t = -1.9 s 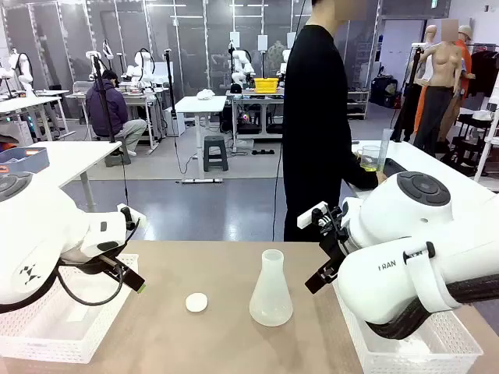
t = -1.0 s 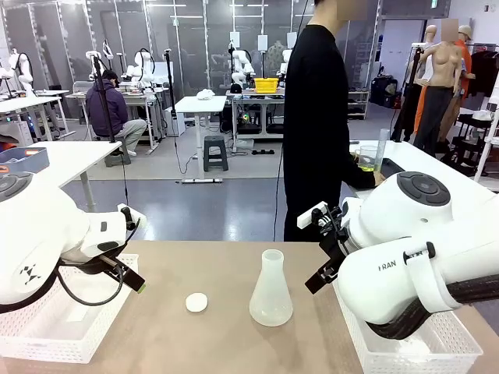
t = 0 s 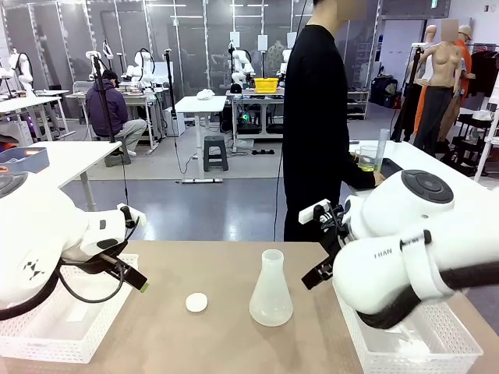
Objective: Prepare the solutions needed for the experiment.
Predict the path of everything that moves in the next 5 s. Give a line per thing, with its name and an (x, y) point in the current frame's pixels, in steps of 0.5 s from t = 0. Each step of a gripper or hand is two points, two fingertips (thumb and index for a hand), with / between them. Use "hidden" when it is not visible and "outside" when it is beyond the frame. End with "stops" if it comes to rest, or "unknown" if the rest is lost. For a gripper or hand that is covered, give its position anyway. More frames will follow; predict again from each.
plastic graduated cylinder: (379, 159) (379, 159) (379, 159) (379, 159) (379, 159) (379, 159) (379, 159) (379, 159) (376, 157) (353, 153) (317, 155)
clear plastic beaker with handle: (368, 159) (368, 159) (368, 159) (368, 159) (368, 159) (368, 159) (368, 159) (368, 159) (369, 159) (371, 160) (355, 160)
hand on the left: (377, 172)/(384, 179) (377, 172)/(384, 179) outside outside outside (380, 161)/(387, 165) (380, 161)/(386, 166) (380, 162)/(386, 166) (377, 162)/(383, 166) (355, 158)/(357, 165) (320, 162)/(323, 169)
hand on the right: (356, 155)/(358, 160) (356, 155)/(358, 160) (355, 155)/(358, 159) (356, 153)/(359, 157) (358, 149)/(363, 152) (360, 146)/(366, 147) (360, 145)/(365, 146) (359, 145)/(364, 146) (360, 145)/(365, 146) (361, 145)/(367, 148) (347, 144)/(353, 147)
robot's left gripper: (143, 288)/(118, 272) (148, 283)/(124, 271) (158, 263)/(137, 258) (158, 251)/(145, 256) (158, 255)/(146, 261) (141, 221)/(147, 240) (135, 213)/(147, 240) (134, 222)/(141, 250) stops
robot's right gripper: (335, 267)/(308, 285) (334, 264)/(304, 272) (332, 258)/(302, 264) (316, 254)/(293, 249) (315, 253)/(292, 247) (306, 238)/(297, 218) (302, 236)/(301, 214) (308, 234)/(312, 211) (309, 235)/(312, 210) (316, 241)/(314, 225) (343, 248)/(338, 262)

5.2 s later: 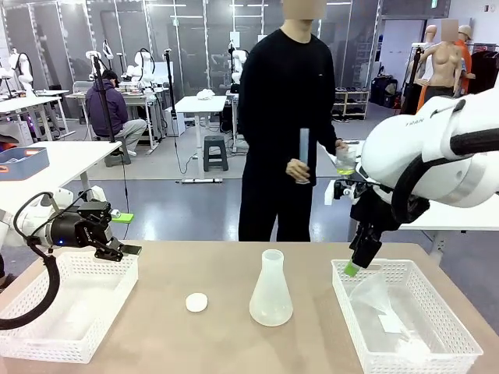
plastic graduated cylinder: (303, 157) (272, 164) (241, 171) (215, 179) (213, 191) (211, 203) (203, 208) (201, 210) (204, 216) (202, 215) (207, 215)
clear plastic beaker with handle: (346, 161) (315, 171) (284, 181) (261, 192) (266, 207) (271, 222) (263, 222) (267, 221) (276, 209) (272, 212) (268, 223)
hand on the left: (306, 164)/(310, 171) (277, 172)/(278, 179) (247, 179)/(246, 187) (223, 187)/(220, 196) (220, 200)/(218, 210) (218, 213)/(216, 224) (212, 219)/(209, 228) (210, 222)/(207, 231) (214, 226)/(213, 235) (211, 225)/(211, 234) (216, 227)/(214, 235)
hand on the right: (339, 143)/(346, 146) (313, 153)/(320, 157) (286, 162)/(293, 168) (266, 173)/(273, 180) (271, 186)/(278, 193) (276, 200)/(284, 206) (267, 199)/(274, 205) (271, 197)/(278, 203) (275, 186)/(281, 189) (272, 190)/(278, 194) (271, 199)/(278, 204)
robot's right gripper: (353, 249)/(348, 271) (351, 252)/(347, 271) (388, 237)/(406, 265) (377, 238)/(399, 263) (378, 244)/(400, 269) (363, 268)/(384, 286) (364, 275)/(385, 289) (367, 280)/(388, 290) (376, 285)/(387, 289) (379, 286)/(380, 286) (382, 284)/(383, 284)

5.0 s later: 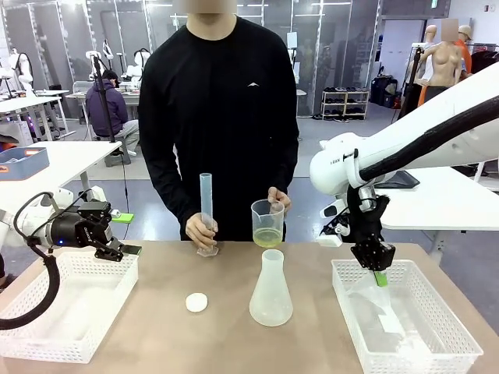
translucent plastic funnel: (377, 298) (385, 258) (394, 219) (402, 205) (386, 202) (364, 203) (329, 203) (277, 203) (265, 205) (267, 210) (269, 217)
plastic graduated cylinder: (207, 215) (207, 216) (208, 217) (216, 217) stops
clear plastic beaker with handle: (268, 223) (267, 227) (267, 231) (276, 229) stops
hand on the left: (216, 227)/(214, 235) (217, 228)/(214, 236) (218, 230)/(214, 238) (225, 231)/(222, 238) (227, 230)/(225, 238) stops
hand on the right: (271, 199)/(278, 204) (272, 203)/(279, 208) (273, 207)/(280, 213) (281, 206)/(288, 211) (282, 205)/(290, 210) (283, 203)/(290, 209) (283, 203)/(290, 209) (283, 204)/(291, 211) (282, 204)/(291, 211) outside outside
robot's right gripper: (382, 284)/(383, 284) (391, 248)/(392, 249) (403, 206)/(404, 207) (414, 197)/(415, 198) (413, 197)/(413, 199) (404, 197)/(405, 198) (336, 209)/(337, 211) (287, 201)/(288, 203) (282, 203)/(282, 204) (285, 206)/(286, 207) (285, 214)/(285, 216)

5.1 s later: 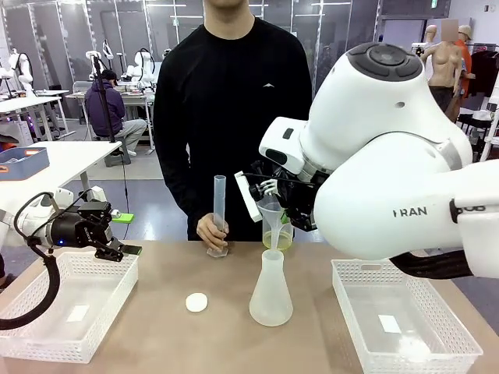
translucent plastic funnel: (270, 219) (270, 229) (270, 240) (270, 247) (270, 254) (270, 255) (271, 254) (271, 254) (272, 252) stops
clear plastic beaker with handle: (278, 228) (278, 228) (278, 228) hidden hidden hidden hidden hidden hidden hidden (301, 205)
hand on the left: (228, 229)/(226, 236) (228, 229)/(226, 237) (228, 230)/(225, 237) (227, 230)/(225, 238) (226, 230)/(224, 238) (226, 230)/(224, 237) (227, 230)/(225, 237) (227, 230)/(222, 237) (225, 231)/(215, 236) (218, 215)/(211, 228) (213, 203)/(209, 221)
robot's right gripper: (285, 216)/(285, 218) (285, 227)/(285, 229) (284, 236)/(284, 238) (281, 250)/(282, 251) (278, 247)/(282, 256) (276, 239)/(288, 269) (278, 242)/(289, 269) (278, 242)/(288, 268) (277, 226)/(287, 254) (298, 194)/(301, 221) (364, 196)/(360, 214)

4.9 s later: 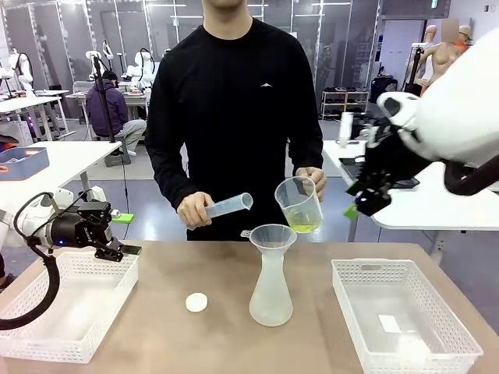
plastic graduated cylinder: (218, 210) (221, 208) (222, 207) (221, 206) (219, 204) (218, 201) (218, 199) (219, 196) (221, 196) (221, 198) (218, 205)
hand on the left: (212, 203)/(207, 221) (216, 200)/(209, 219) (216, 198)/(208, 216) (215, 196)/(206, 214) (214, 194)/(204, 211) (214, 192)/(203, 208) (215, 189)/(202, 204) (217, 186)/(203, 200) (218, 185)/(204, 199) (219, 189)/(206, 204) (217, 202)/(211, 217)
hand on the right: (300, 177)/(310, 183) (301, 178)/(311, 184) (297, 181)/(307, 185) (292, 182)/(302, 185) (288, 181)/(298, 183) (287, 179)/(296, 180) (283, 178)/(292, 178) (278, 180)/(286, 179) (276, 183)/(284, 181) (283, 179)/(291, 179) (297, 175)/(305, 181)
robot's right gripper: (350, 193)/(347, 214) (390, 209)/(385, 224) (382, 204)/(376, 219) (374, 219)/(370, 223) (383, 249)/(375, 238) (367, 234)/(370, 211) (365, 227)/(372, 204) stops

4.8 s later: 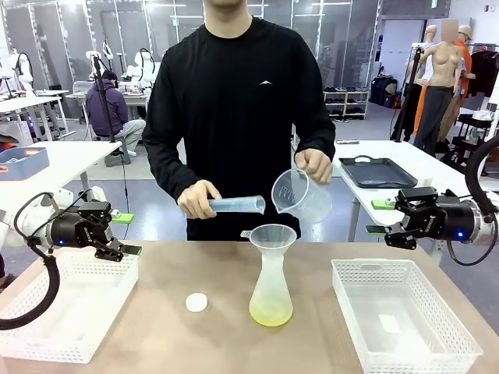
plastic graduated cylinder: (224, 206) (208, 205) (201, 201) (200, 201) (242, 199) (294, 196) (338, 232) (357, 253) stops
clear plastic beaker with handle: (302, 196) (283, 213) (279, 213) (277, 210) (321, 215) (376, 222) (394, 259) (397, 279) stops
hand on the left: (219, 198)/(213, 216) (213, 208)/(208, 218) (207, 207)/(204, 214) (206, 206)/(205, 214) (247, 202)/(248, 211) (299, 195)/(301, 208) (341, 232)/(344, 243) (338, 243)/(342, 254) (281, 236)/(284, 246) (187, 238)/(184, 245) outside
hand on the right: (301, 165)/(310, 171) (291, 189)/(298, 196) (284, 190)/(291, 195) (280, 186)/(287, 192) (321, 189)/(330, 194) (372, 195)/(383, 196) (397, 232)/(408, 235) (404, 238)/(417, 243) (375, 228)/(386, 235) (300, 236)/(306, 242) outside
robot's right gripper: (366, 228)/(373, 204) (366, 228)/(373, 204) (369, 227)/(372, 205) (380, 218)/(370, 199) (382, 213)/(363, 197) (383, 212)/(364, 195) (374, 210)/(354, 194) (332, 219)/(307, 205) (313, 220)/(287, 207) (314, 225)/(288, 215) (307, 236)/(282, 226)

